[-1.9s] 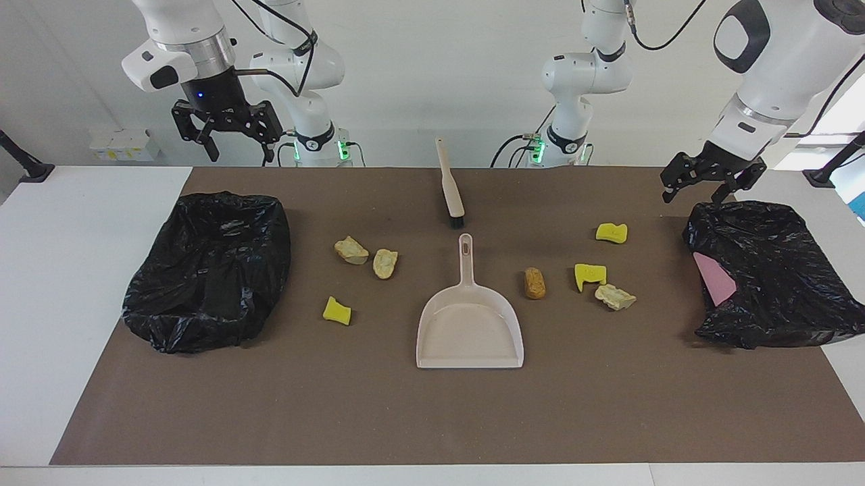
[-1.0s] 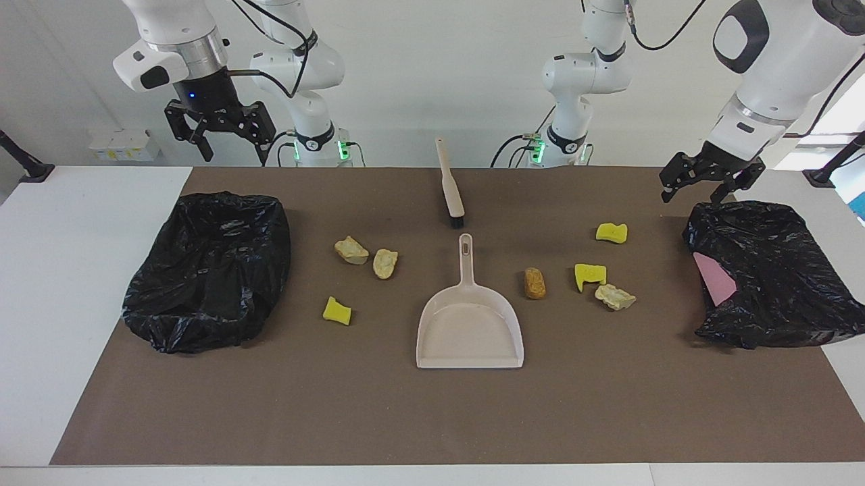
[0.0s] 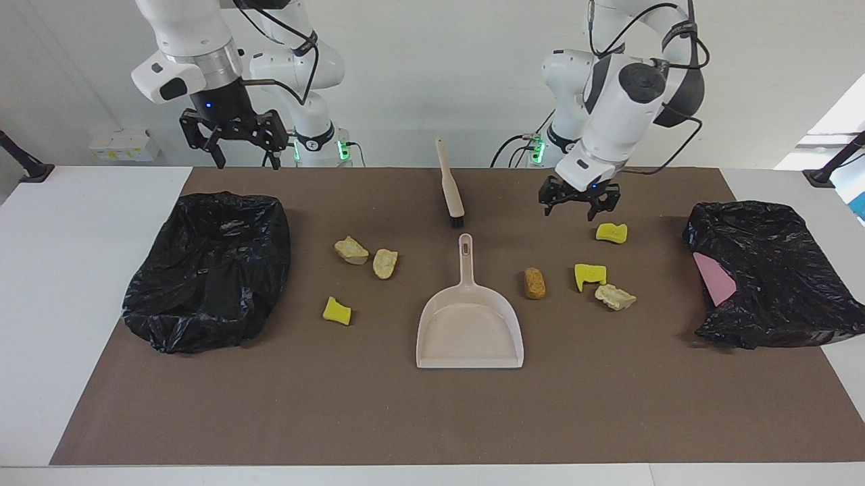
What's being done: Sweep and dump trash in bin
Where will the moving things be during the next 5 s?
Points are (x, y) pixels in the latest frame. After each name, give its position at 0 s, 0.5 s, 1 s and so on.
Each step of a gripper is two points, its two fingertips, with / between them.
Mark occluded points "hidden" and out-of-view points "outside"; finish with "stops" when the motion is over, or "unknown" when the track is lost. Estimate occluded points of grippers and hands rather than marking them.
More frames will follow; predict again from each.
beige dustpan: (469, 320) (469, 320) (469, 320) (469, 320) (469, 320) (469, 320) (474, 320) (470, 317) (453, 313) (436, 304) (440, 298)
beige hand brush with black bristles: (450, 188) (450, 188) (450, 188) hidden hidden hidden hidden (497, 194) (540, 202) (599, 199) (603, 197)
robot's left gripper: (547, 214)/(586, 218) (476, 201)/(511, 202) (435, 174)/(467, 174) (428, 166)/(457, 168) (433, 169)/(451, 169) (439, 169)/(451, 169) (444, 170)/(452, 170) (473, 171)/(481, 170) (516, 184)/(524, 180) (573, 187)/(578, 181) (579, 182)/(584, 176)
robot's right gripper: (225, 166)/(276, 167) (319, 216)/(366, 217) (395, 252)/(437, 251) (434, 266)/(473, 264) (446, 272)/(483, 269) (450, 273)/(482, 270) (459, 273)/(472, 272) (451, 265)/(464, 262) (398, 277)/(408, 268) (382, 284)/(387, 273) (390, 292)/(392, 280)

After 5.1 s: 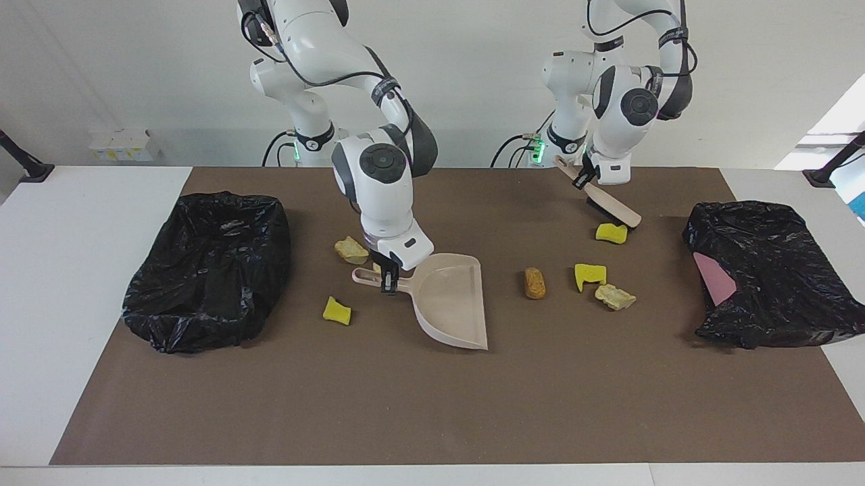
beige hand brush with black bristles: (603, 197) (607, 235) (603, 265) (590, 270) (532, 276) (534, 284) (537, 292) (542, 298) (540, 300) (511, 290) (526, 287)
yellow sponge piece: (611, 232) (603, 258) (588, 284) (575, 290) (511, 297) (489, 302) (473, 306) (472, 304) (471, 299) (467, 284) (466, 281)
notched yellow sponge piece: (589, 275) (589, 277) (563, 293) (548, 298) (490, 302) (466, 309) (447, 314) (447, 312) (445, 307) (441, 292) (441, 289)
bread piece with orange crust: (615, 297) (615, 297) (595, 310) (579, 318) (545, 336) (545, 337) (543, 336) (530, 332) (512, 326) (471, 314) (462, 312)
brown nugget: (535, 282) (535, 282) (535, 282) (530, 281) (495, 275) (476, 272) (461, 269) (462, 267) (462, 264) stops
robot's left gripper: (578, 188)/(583, 182) (583, 221)/(590, 216) (582, 245)/(589, 243) (546, 254)/(555, 253) (498, 248)/(506, 248) (475, 251)/(483, 252) (533, 266)/(541, 265) (575, 284)/(584, 283) (521, 273)/(531, 274) (487, 259)/(495, 261) (528, 256)/(537, 256)

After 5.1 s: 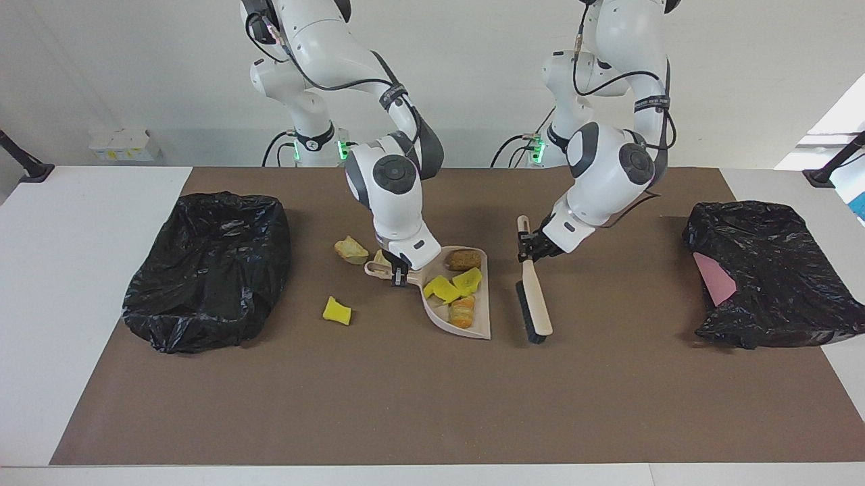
beige dustpan: (445, 289) (431, 294) (329, 272) (236, 245) (190, 234) (181, 236) (172, 235) (163, 223) (161, 208) (159, 195) (198, 221)
beige hand brush with black bristles: (532, 286) (516, 255) (476, 205) (468, 203) stops
yellow sponge piece: (466, 281) (453, 285) (356, 261) (265, 234) (220, 227) (212, 231) (224, 235) (225, 236) (226, 235) (226, 236) hidden
notched yellow sponge piece: (441, 289) (426, 293) (322, 272) (228, 245) (187, 237) (183, 241) (190, 242) (195, 232) (203, 225) (205, 225) (200, 231)
bread piece with orange crust: (462, 312) (448, 317) (346, 296) (254, 267) (215, 256) (212, 259) (225, 262) (218, 261) (225, 262) (238, 266) hidden
brown nugget: (462, 259) (450, 263) (357, 239) (270, 214) (225, 207) (211, 210) (234, 227) (236, 228) (236, 228) (236, 228) hidden
robot's left gripper: (528, 251)/(538, 250) (492, 217)/(501, 217) (465, 182)/(474, 181) (457, 185)/(472, 184) (476, 200)/(508, 197) (531, 218)/(566, 214) (605, 230)/(643, 228) (650, 215)/(694, 213) (652, 214)/(695, 212) (665, 212)/(711, 213) (669, 217)/(715, 218)
robot's right gripper: (400, 285)/(401, 274) (355, 287)/(358, 275) (274, 265)/(278, 253) (179, 239)/(184, 228) (128, 229)/(131, 218) (121, 236)/(120, 224) (119, 234)/(117, 221) (112, 201)/(113, 187) (123, 172)/(126, 158) (119, 161)/(122, 147) (148, 186)/(153, 173)

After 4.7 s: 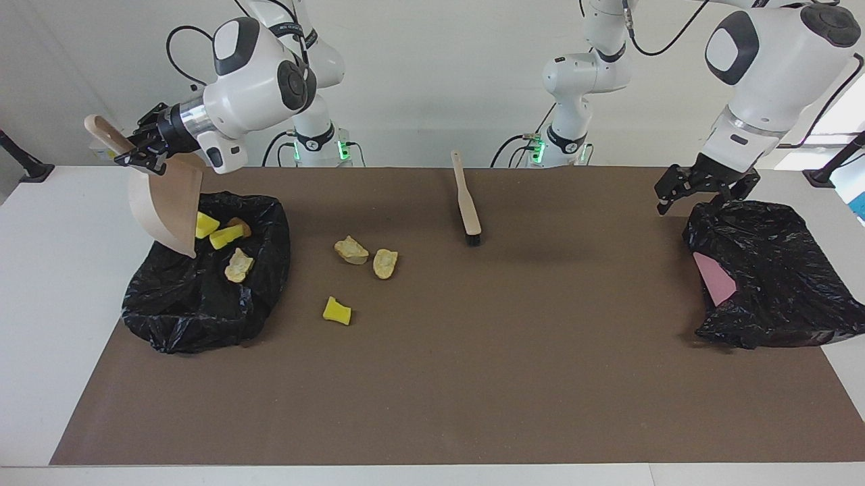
beige dustpan: (158, 194) (221, 237) (290, 276) (357, 313) (408, 338) (449, 351) (478, 351) stops
robot's right gripper: (124, 165)/(128, 152) (166, 198)/(172, 186) (232, 229)/(243, 220) (319, 265)/(332, 259) (393, 285)/(408, 282) (455, 298)/(469, 297) (470, 300)/(483, 300) (467, 301)/(483, 301) (454, 287)/(491, 286) (433, 214)/(473, 212) (433, 175)/(469, 172)

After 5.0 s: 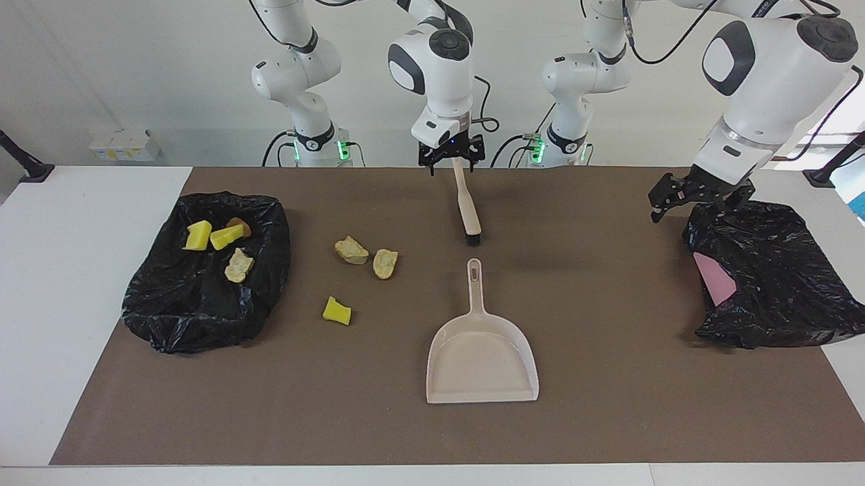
beige dustpan: (481, 351) (481, 351) (481, 351) (481, 351) (483, 352) (496, 354) (523, 343) (529, 307) (515, 270) (494, 249) (465, 253)
beige hand brush with black bristles: (468, 203) (468, 203) (468, 203) (468, 203) (468, 202) (455, 198) (400, 194) (349, 215) (335, 222) (334, 230) (363, 258)
angular pale bread piece: (351, 250) (351, 250) (351, 250) (351, 250) (351, 250) (351, 250) (351, 250) (351, 250) (351, 250) (353, 251) (382, 265)
rounded pale bread piece: (385, 263) (385, 263) (385, 263) (385, 263) (385, 263) (385, 263) (385, 263) (385, 263) (385, 263) (387, 264) (410, 271)
small yellow sponge wedge: (337, 311) (337, 311) (337, 311) (337, 311) (337, 311) (337, 311) (337, 311) (337, 311) (337, 311) (337, 312) (347, 329)
robot's left gripper: (657, 220)/(704, 222) (589, 259)/(634, 262) (512, 278)/(553, 280) (476, 279)/(516, 282) (461, 295)/(486, 295) (482, 302)/(495, 301) (531, 283)/(545, 286) (556, 241)/(568, 248) (550, 222)/(555, 232) (516, 221)/(521, 230) (493, 228)/(497, 237)
robot's right gripper: (433, 174)/(469, 171) (439, 175)/(471, 171) (444, 171)/(471, 166) (446, 173)/(470, 169) (451, 173)/(466, 170) (457, 163)/(465, 162) (400, 158)/(410, 159) (357, 181)/(366, 185) (350, 190)/(358, 194) (363, 203)/(371, 208) (379, 232)/(388, 235)

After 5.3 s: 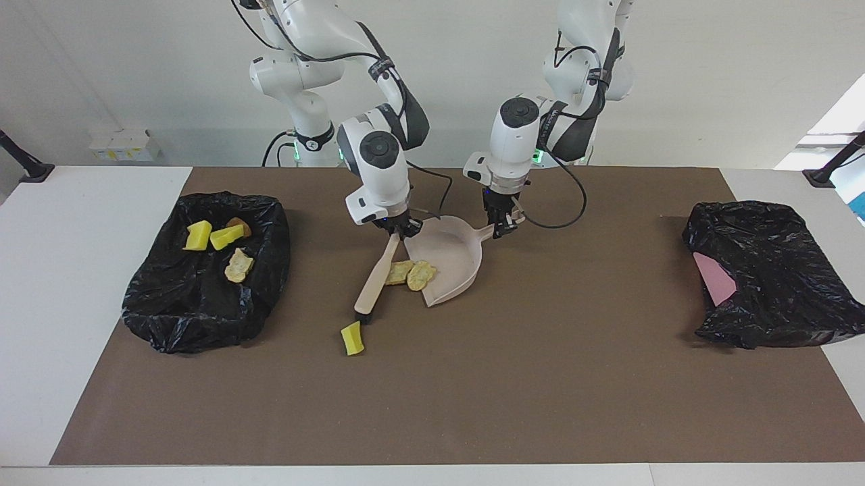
beige dustpan: (450, 255) (450, 255) (451, 259) (461, 270) (461, 271) (461, 271) (461, 271) (461, 273) (481, 276) (514, 280) (544, 281)
beige hand brush with black bristles: (378, 273) (391, 271) (420, 261) (386, 278) (370, 302) (373, 318) (390, 312) (421, 283) (417, 281) (422, 274) (428, 265)
angular pale bread piece: (397, 273) (409, 269) (440, 253) (450, 267) (451, 267) (451, 267) (451, 267) (451, 267) (469, 271) (502, 274) (532, 274)
rounded pale bread piece: (422, 274) (434, 274) (460, 269) (475, 277) (477, 277) (477, 277) (477, 277) (477, 278) (495, 286) (529, 290) (562, 291)
small yellow sponge wedge: (353, 337) (362, 335) (394, 314) (395, 313) (396, 313) (396, 313) (410, 307) (446, 294) (464, 297) (497, 300) (527, 301)
robot's left gripper: (491, 229)/(496, 238) (491, 231)/(496, 240) (496, 236)/(501, 244) (501, 239)/(508, 247) (501, 238)/(508, 246) (501, 238)/(508, 246) (501, 239)/(508, 247) (502, 241)/(508, 250) (526, 250)/(532, 260) (569, 260)/(575, 270) (613, 250)/(621, 261)
robot's right gripper: (392, 236)/(401, 239) (422, 222)/(431, 223) (407, 223)/(417, 223) (369, 238)/(380, 237) (347, 263)/(357, 260) (345, 281)/(355, 278) (383, 254)/(391, 250) (392, 243)/(400, 239) (394, 241)/(403, 239) (400, 238)/(409, 236) (429, 213)/(438, 213)

